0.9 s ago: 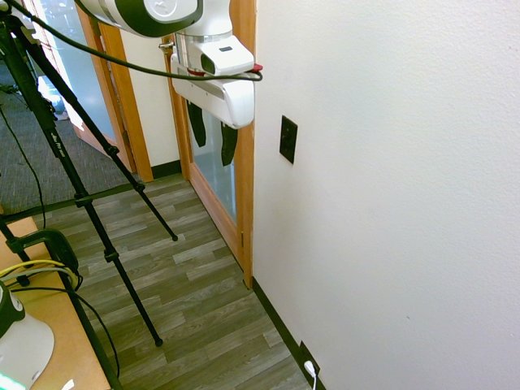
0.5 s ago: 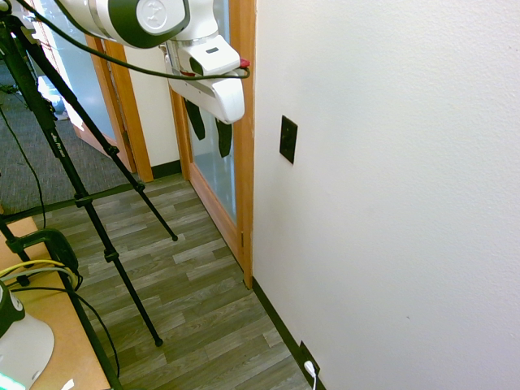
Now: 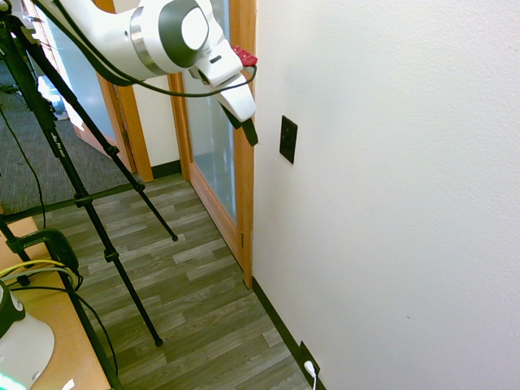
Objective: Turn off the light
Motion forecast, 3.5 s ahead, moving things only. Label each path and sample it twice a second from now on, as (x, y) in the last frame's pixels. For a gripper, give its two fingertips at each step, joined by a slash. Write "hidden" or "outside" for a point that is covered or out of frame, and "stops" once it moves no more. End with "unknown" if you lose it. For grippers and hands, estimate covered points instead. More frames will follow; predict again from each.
gripper: (257, 140)/(243, 126) (281, 128)/(266, 116) (284, 129)/(270, 117) (289, 131)/(282, 125) (286, 132)/(284, 130) (285, 136)/(284, 136) (284, 134)/(284, 134) (258, 139)/(258, 139)

